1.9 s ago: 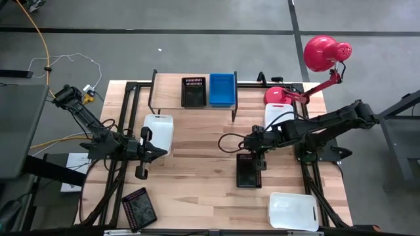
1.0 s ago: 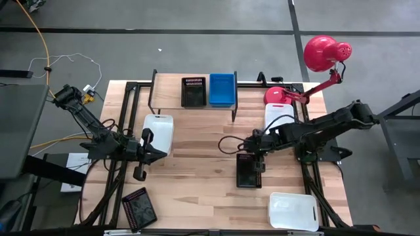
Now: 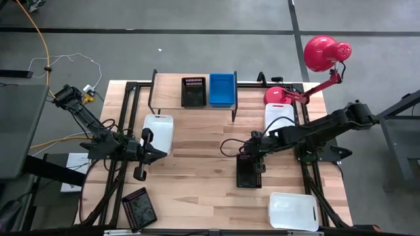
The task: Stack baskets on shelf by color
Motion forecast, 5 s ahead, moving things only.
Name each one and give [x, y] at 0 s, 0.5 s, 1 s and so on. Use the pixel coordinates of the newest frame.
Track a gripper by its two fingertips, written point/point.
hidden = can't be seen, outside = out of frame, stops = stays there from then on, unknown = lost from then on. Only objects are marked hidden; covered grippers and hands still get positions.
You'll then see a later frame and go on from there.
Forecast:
black mesh basket: [249, 170] [233, 165] [216, 159] [196, 122] [191, 95] stops
robot's right gripper: [246, 159]/[246, 154] [247, 157]/[247, 154] [221, 148]/[221, 148] [194, 95]/[194, 95] [195, 76]/[195, 76] [196, 75]/[196, 75] [195, 74]/[195, 74] [196, 75]/[196, 70] [211, 85]/[211, 78] [244, 121]/[244, 116] [258, 133]/[259, 127]

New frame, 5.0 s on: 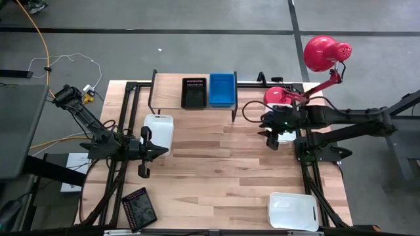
black mesh basket: [139, 209] [139, 209] [139, 209] [139, 209] [139, 209] [139, 209] [139, 209] [140, 211] [149, 191] [177, 134] [186, 113]
robot's left gripper: [168, 150]/[168, 150] [168, 150]/[168, 150] [171, 167]/[169, 175] [148, 187]/[147, 198] [136, 186]/[139, 196] [136, 185]/[138, 195] [137, 190]/[139, 200] [137, 196]/[137, 197] [147, 174]/[147, 174] [175, 113]/[175, 113] [187, 63]/[187, 63]
robot's right gripper: [258, 133]/[259, 127] [258, 135]/[260, 129] [256, 135]/[257, 130] [255, 135]/[256, 129] [254, 135]/[255, 129] [253, 134]/[254, 129] [253, 134]/[254, 129] [253, 134]/[254, 129] [252, 134]/[253, 128] [248, 133]/[249, 127] [247, 132]/[248, 127]

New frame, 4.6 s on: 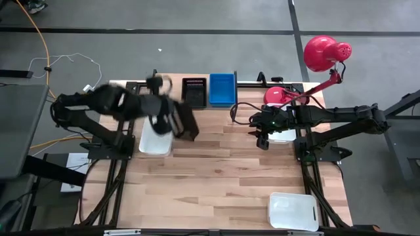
black mesh basket: [184, 121] [187, 111] [190, 102] [192, 94] stops
robot's left gripper: [178, 99]/[178, 99] [190, 63]/[190, 63] [190, 69]/[190, 69] [192, 74]/[192, 74] [192, 71]/[192, 75] [189, 66]/[190, 73] [178, 98]/[179, 103] [163, 142]/[162, 148] [160, 148]/[159, 158] [161, 149]/[160, 159] [165, 151]/[164, 161]

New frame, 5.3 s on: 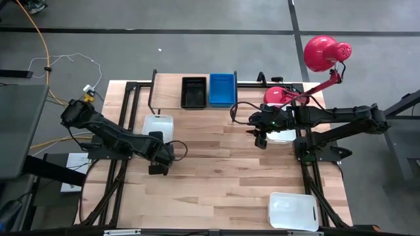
white plastic basket: [157, 135] [156, 141] [156, 147] [158, 122] [162, 94] [162, 85] [164, 82] [167, 87] stops
robot's left gripper: [161, 149]/[161, 159] [163, 151]/[163, 158] [163, 166]/[163, 166] [164, 145]/[164, 145] [167, 117]/[167, 117] [170, 105]/[170, 105] [169, 106]/[169, 106] [172, 107]/[172, 107] [173, 106]/[173, 106] [174, 104]/[173, 107] [170, 97]/[169, 104]

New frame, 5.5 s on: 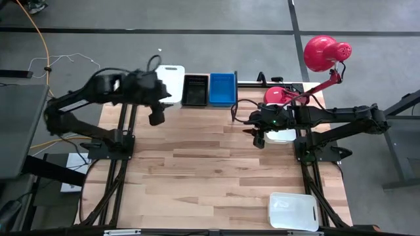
white plastic basket: [280, 123] [280, 123] [280, 123] [280, 123] [280, 123] [263, 134] [243, 148] [221, 153] [198, 123] [186, 91] [178, 66]
robot's left gripper: [172, 97]/[173, 105] [176, 132]/[176, 140] [175, 145]/[174, 153] [177, 147]/[177, 155] [177, 147]/[177, 155] [177, 149]/[177, 156] [174, 161]/[170, 168] [157, 169]/[152, 177] [159, 155]/[158, 164] stops
robot's right gripper: [243, 130]/[244, 124] [242, 131]/[243, 125] [265, 133]/[269, 128] [269, 138]/[273, 134] [268, 141]/[271, 136] [267, 140]/[268, 138] [259, 157]/[259, 157] [233, 180]/[233, 180] [212, 151]/[212, 151] [175, 113]/[175, 113] [172, 92]/[172, 92]

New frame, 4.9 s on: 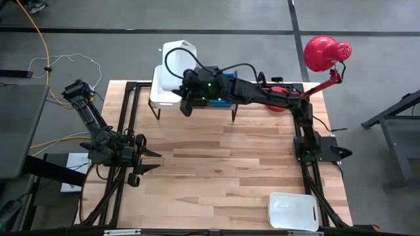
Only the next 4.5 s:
white plastic basket: [178, 66] [177, 69] [175, 73] [171, 78] [164, 86] stops
robot's left gripper: [161, 157]/[160, 165] [161, 155]/[160, 164] [161, 155]/[160, 164] [161, 155]/[160, 164] [161, 155]/[160, 164] [161, 154]/[161, 163] [163, 143]/[164, 150] [172, 131]/[173, 139] [156, 87]/[161, 93] [151, 75]/[157, 79]
robot's right gripper: [173, 91]/[173, 91] [172, 97]/[172, 97] [171, 98]/[172, 98] [171, 98]/[172, 97] [171, 99]/[172, 96] [171, 99]/[173, 94] [200, 104]/[201, 98] [226, 114]/[226, 109] [252, 130]/[254, 125] [253, 130]/[256, 126]

